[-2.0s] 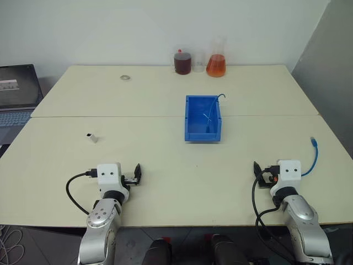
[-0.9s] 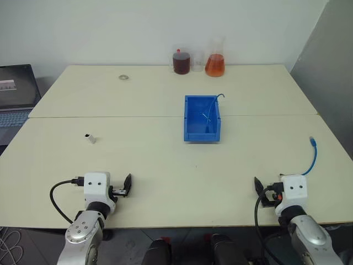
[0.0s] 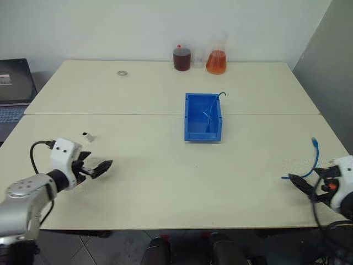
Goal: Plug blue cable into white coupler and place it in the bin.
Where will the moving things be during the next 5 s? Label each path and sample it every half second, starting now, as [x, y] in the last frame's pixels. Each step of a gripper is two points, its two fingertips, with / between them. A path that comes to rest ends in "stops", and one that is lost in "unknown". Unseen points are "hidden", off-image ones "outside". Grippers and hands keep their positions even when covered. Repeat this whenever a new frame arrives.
blue ethernet cable: [313, 166] [313, 166] [313, 166] [313, 166] [313, 166] [308, 165] [287, 173] [205, 162] [186, 172] stops
left gripper: [92, 152]/[113, 160] [45, 152]/[70, 160] [166, 133]/[176, 153] [208, 131]/[210, 158] [207, 135]/[209, 161] [204, 134]/[207, 160] [181, 149]/[190, 171] [123, 180]/[147, 188] [110, 187]/[139, 190] [88, 170]/[117, 175] [81, 157]/[104, 166]
right gripper: [288, 174]/[313, 168] [318, 166]/[341, 162] [322, 158]/[345, 155] [308, 151]/[322, 147] [299, 151]/[308, 149] [308, 154]/[309, 152] [271, 158]/[272, 156] [186, 153]/[188, 150] [170, 166]/[172, 158] [187, 166]/[190, 146] [191, 158]/[195, 135]

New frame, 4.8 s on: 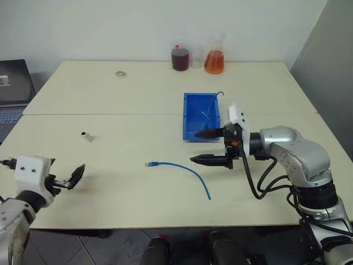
blue ethernet cable: [185, 172] [185, 172] [185, 172] [185, 172] [186, 174] [222, 105] [254, 72] [268, 67] [271, 64] stops
left gripper: [56, 158]/[85, 163] [120, 154]/[132, 169] [149, 153]/[152, 173] [155, 159]/[155, 170] [154, 167]/[154, 171] [179, 122]/[181, 125] [195, 106]/[197, 108] [200, 109]/[202, 112] [203, 112]/[204, 114] [204, 113]/[206, 115] [189, 117]/[195, 126]
right gripper: [190, 158]/[194, 135] [192, 158]/[197, 134] [196, 161]/[202, 137] [199, 162]/[207, 140] [199, 162]/[207, 140] [196, 141]/[204, 126] [203, 117]/[207, 109] [204, 111]/[207, 105] [202, 110]/[205, 106] stops

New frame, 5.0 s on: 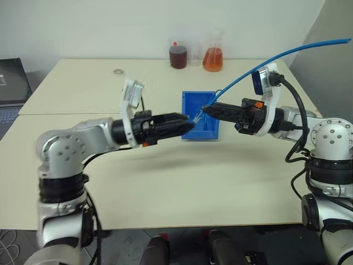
blue ethernet cable: [270, 64] [260, 70] [252, 73] [250, 72] [252, 71] [253, 71] [253, 71] [252, 75] [238, 113] [210, 140] [206, 146]
white coupler: hidden [87, 136] [87, 136] [87, 136] [87, 136] [87, 136] [101, 135] [175, 149] [175, 170] stops
left gripper: [189, 117]/[195, 126] [105, 147]/[127, 156] [84, 141]/[106, 145] [75, 137]/[97, 140] [80, 134]/[101, 138] [84, 133]/[102, 137] [101, 132]/[111, 137] [179, 146]/[181, 155] [179, 167]/[180, 177] [181, 168]/[182, 178] [181, 168]/[182, 178]
right gripper: [201, 109]/[204, 107] [198, 113]/[200, 110] [193, 115]/[195, 113] [192, 114]/[195, 112] [194, 113]/[196, 111] [196, 113]/[198, 110] [197, 113]/[199, 111] [196, 119]/[199, 116] [195, 147]/[196, 144] [179, 156]/[180, 152] [177, 161]/[178, 157]

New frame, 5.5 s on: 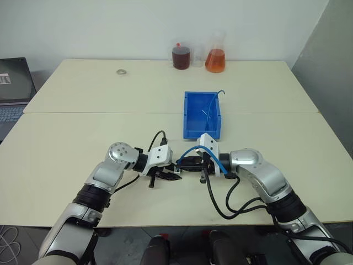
blue ethernet cable: [202, 152] [201, 159] [194, 161] [192, 161] [192, 163] [192, 163] [192, 165] [188, 161] [203, 116] [214, 80] [214, 94]
white coupler: [178, 171] [178, 171] [176, 171] [175, 172] [174, 172] [174, 172] [174, 172] [172, 172] [185, 139] [198, 114] [201, 121]
left gripper: [181, 168]/[182, 178] [181, 168]/[182, 178] [180, 168]/[181, 178] [179, 169]/[180, 178] [179, 169]/[180, 178] [178, 169]/[179, 178] [178, 169]/[179, 178] [179, 166]/[182, 181] [169, 152]/[178, 169] [162, 140]/[176, 158] [161, 141]/[177, 157]
right gripper: [175, 165]/[176, 161] [175, 167]/[177, 163] [172, 167]/[174, 163] [169, 167]/[171, 163] [169, 167]/[170, 164] [169, 168]/[170, 164] [168, 168]/[170, 164] [167, 166]/[168, 162] [183, 130]/[185, 127] [198, 102]/[200, 100] [197, 104]/[199, 100]

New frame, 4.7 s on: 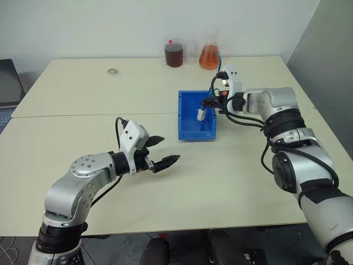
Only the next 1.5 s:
blue ethernet cable: [213, 83] [215, 96] [219, 88] [221, 86]
white coupler: [201, 115] [201, 123] stops
left gripper: [165, 139]/[180, 156] [160, 141]/[176, 157] [160, 139]/[176, 155] [158, 143]/[174, 159]
right gripper: [202, 103]/[203, 100] [199, 97]/[202, 93] [215, 75]/[219, 71] [218, 102]/[230, 94]

